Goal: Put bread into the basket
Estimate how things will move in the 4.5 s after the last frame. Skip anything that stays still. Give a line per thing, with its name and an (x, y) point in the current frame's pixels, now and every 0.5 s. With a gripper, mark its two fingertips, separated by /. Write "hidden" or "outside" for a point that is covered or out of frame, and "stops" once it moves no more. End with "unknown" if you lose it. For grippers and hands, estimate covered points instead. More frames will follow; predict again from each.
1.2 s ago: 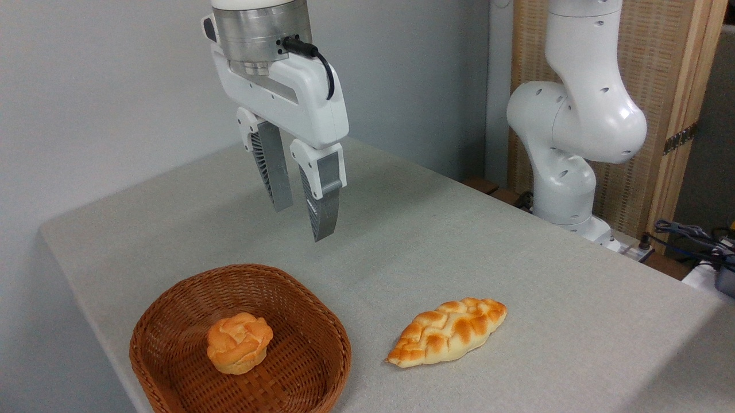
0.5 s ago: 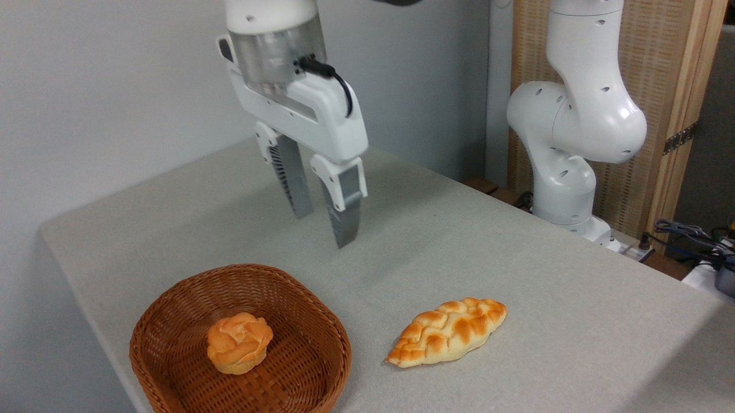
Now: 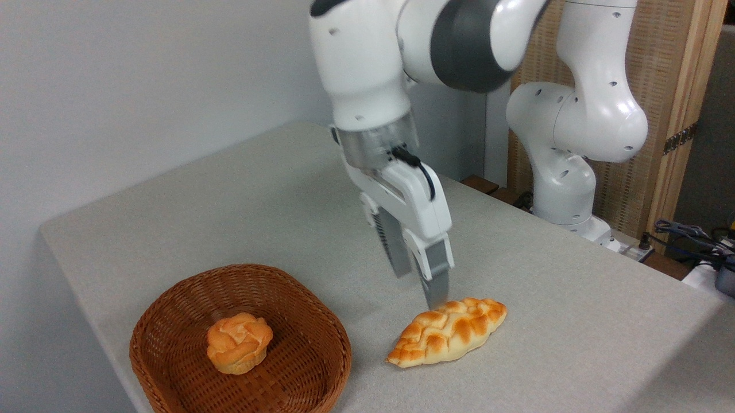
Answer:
long braided bread: (448, 332) (447, 331) (446, 331) (446, 330) (409, 298) (373, 265) (306, 311) (239, 357) (268, 394) (268, 394)
robot gripper: (403, 274)/(439, 306) (421, 290)/(451, 318) (440, 306)/(462, 330) (458, 322)/(474, 342) (422, 287)/(436, 305) (386, 251)/(399, 267) (325, 272)/(335, 297) (264, 294)/(271, 326) (264, 245)/(294, 283) (291, 204)/(338, 236)

